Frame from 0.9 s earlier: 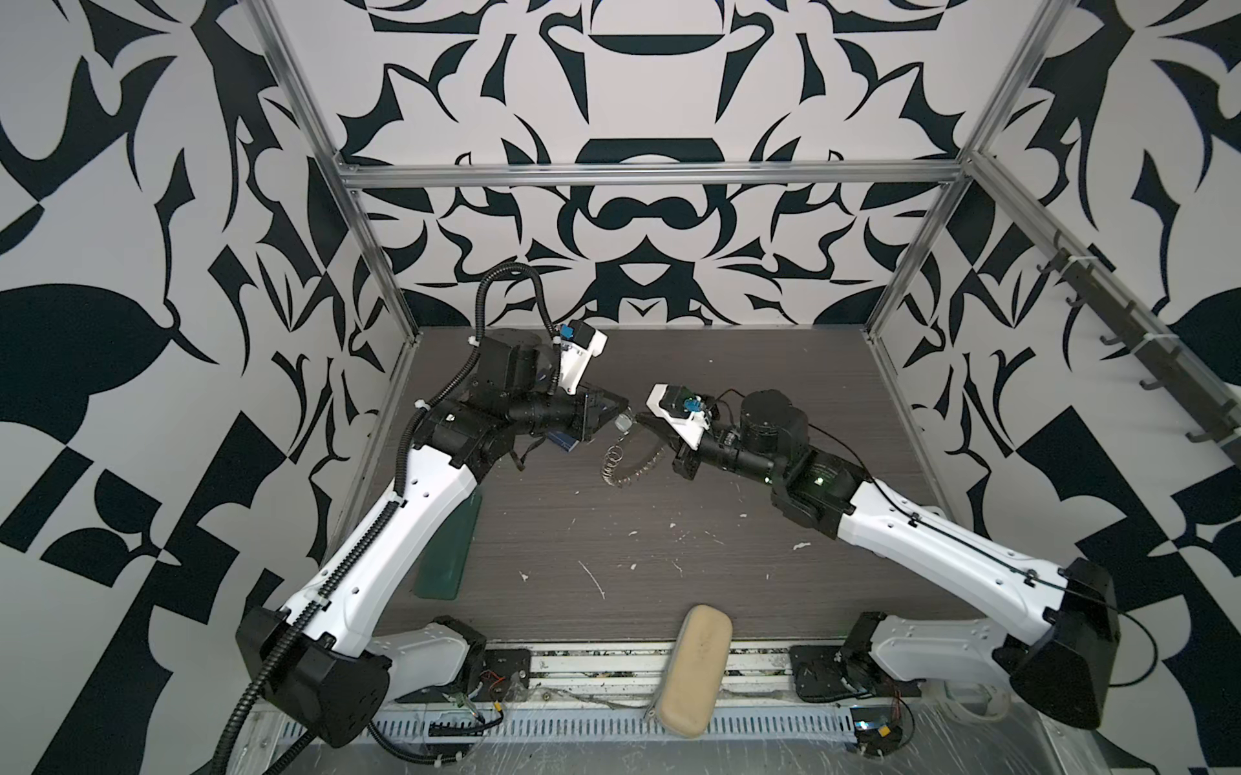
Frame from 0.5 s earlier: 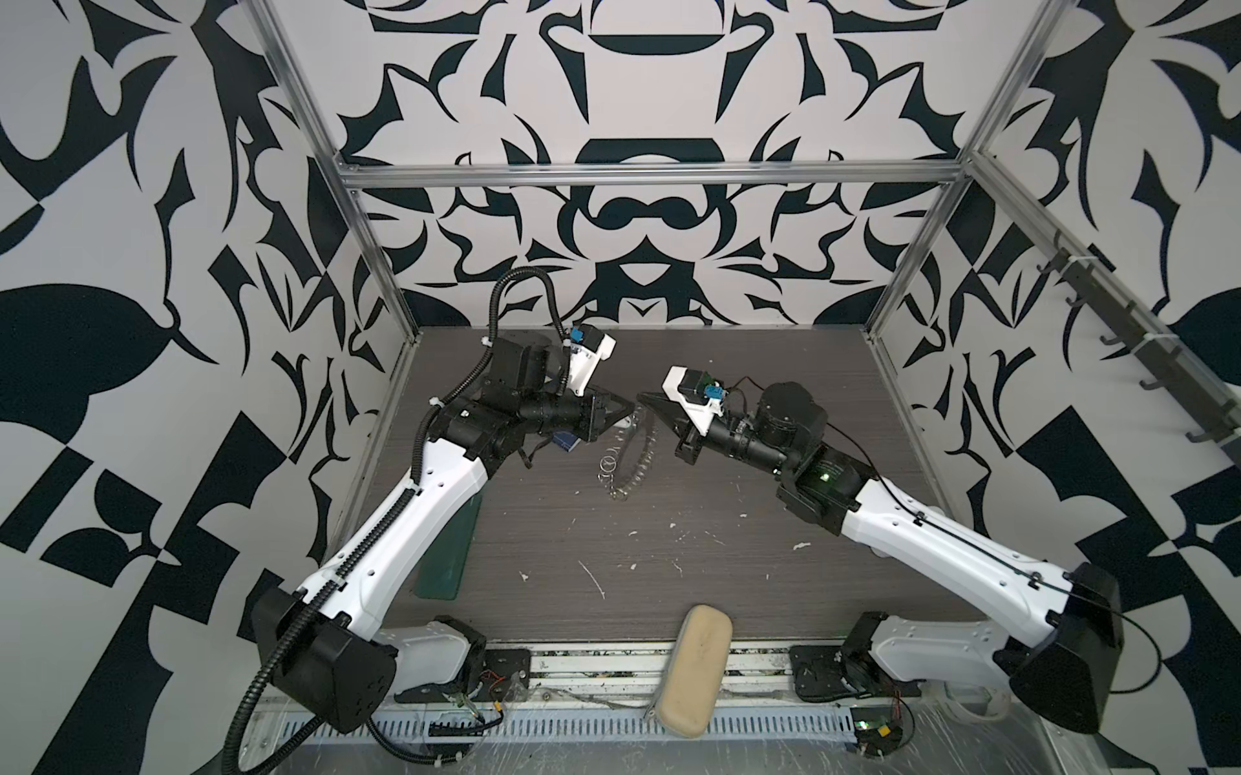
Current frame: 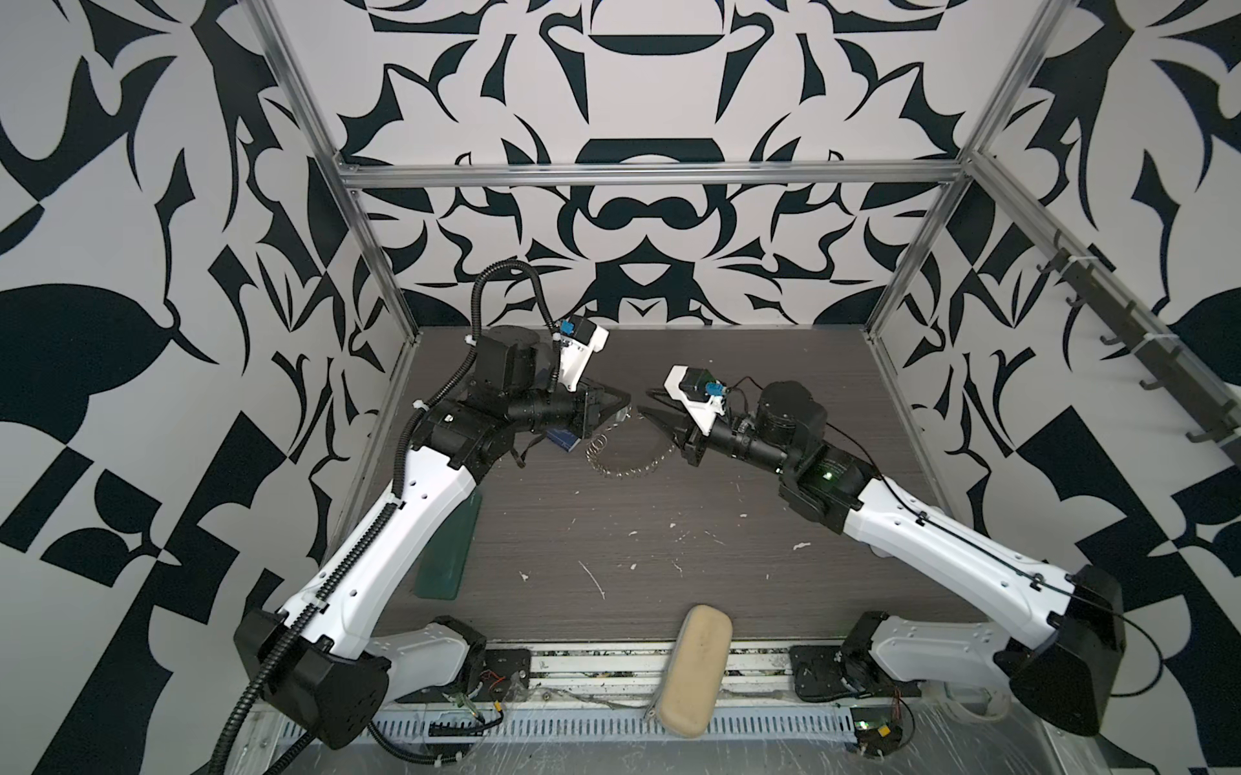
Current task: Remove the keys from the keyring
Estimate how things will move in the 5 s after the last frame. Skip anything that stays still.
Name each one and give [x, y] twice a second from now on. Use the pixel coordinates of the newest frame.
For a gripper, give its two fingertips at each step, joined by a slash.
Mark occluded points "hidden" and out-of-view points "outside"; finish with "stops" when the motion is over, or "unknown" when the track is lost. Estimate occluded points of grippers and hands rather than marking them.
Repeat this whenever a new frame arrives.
robot's right gripper: [639, 407]/[647, 392] [634, 424]/[644, 404] [626, 433]/[638, 411] [623, 425]/[635, 404] [632, 416]/[639, 405] [632, 410]/[634, 407] [622, 414]/[625, 408] [617, 414]/[618, 413] [622, 415]/[622, 414] [633, 411]/[633, 410] [644, 386]/[644, 385]

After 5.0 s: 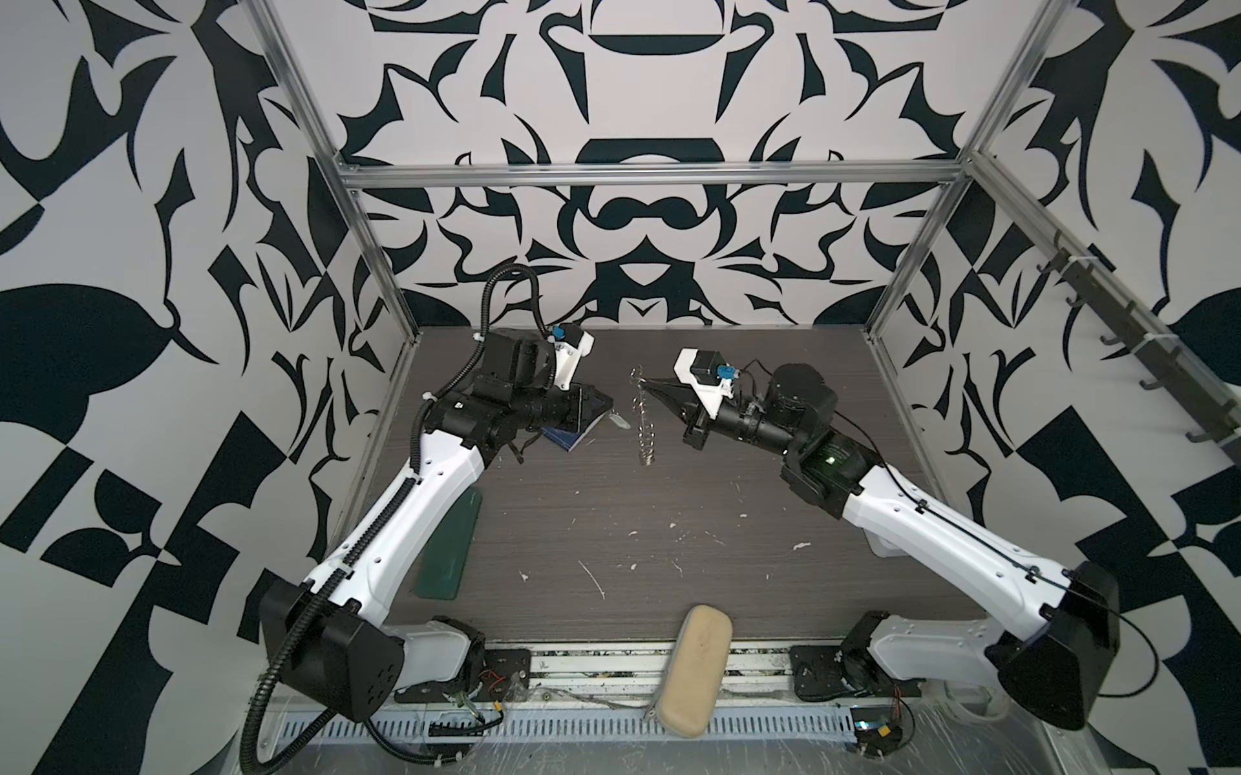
large metal ring with small keyrings: [644, 418] [665, 430] [710, 461] [755, 492] [766, 512] [737, 517] stops
key with pale green tag: [617, 417] [587, 446] hidden hidden [562, 519] stops
robot's left gripper: [611, 403]/[612, 403] [586, 428]/[586, 428] [567, 467]/[568, 467] [571, 486]/[575, 486] [563, 458]/[595, 460] [564, 441]/[602, 445] [532, 422]/[581, 424] [475, 426]/[529, 426] [445, 444]/[499, 435] [449, 455]/[499, 448] [436, 444]/[485, 432]
robot's right gripper: [644, 384]/[644, 384] [676, 396]/[676, 395] [743, 441]/[743, 441] [783, 473]/[784, 473] [779, 484]/[779, 484] [732, 481]/[733, 481] [714, 451]/[758, 430] [809, 459]/[861, 465] [797, 454]/[845, 461] [786, 443]/[833, 446] [782, 445]/[829, 446]

